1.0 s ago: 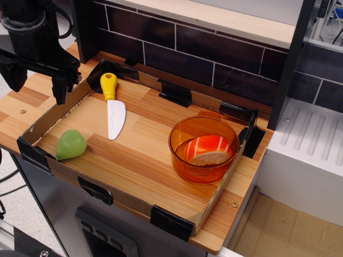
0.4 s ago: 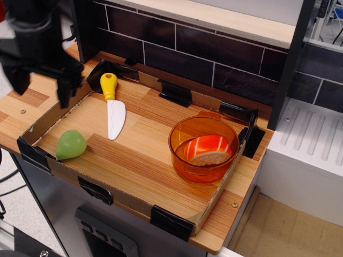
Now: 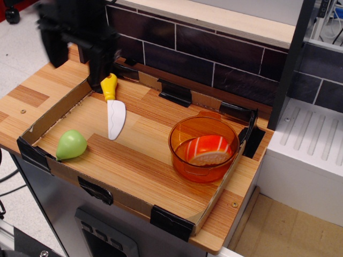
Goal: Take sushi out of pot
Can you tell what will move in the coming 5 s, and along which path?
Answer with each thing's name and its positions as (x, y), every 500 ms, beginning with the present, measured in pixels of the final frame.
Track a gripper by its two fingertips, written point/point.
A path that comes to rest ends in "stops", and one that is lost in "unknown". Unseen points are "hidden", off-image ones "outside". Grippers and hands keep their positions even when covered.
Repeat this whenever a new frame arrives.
salmon sushi toy: (208, 150) (208, 150) (208, 150) (208, 150) (208, 150) (208, 147) (209, 128) (197, 105) (134, 64) (82, 75) (76, 92)
black robot gripper: (58, 66)/(96, 87) (107, 79)/(138, 101) (155, 93)/(180, 115) (178, 106)/(201, 131) (183, 120)/(207, 147) (188, 129)/(212, 156) (189, 118)/(211, 137) (177, 100)/(198, 114) (116, 60)/(137, 72) (64, 72)/(85, 82) (59, 89)/(79, 98)

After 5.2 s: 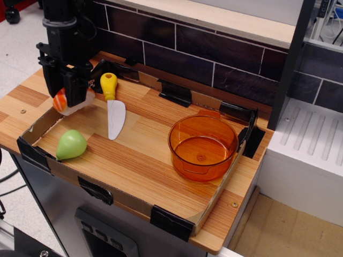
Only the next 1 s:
salmon sushi toy: (74, 100) (71, 109) (71, 114)
black robot gripper: (57, 96)/(76, 105) (53, 97)/(77, 107) (51, 72)/(82, 82)

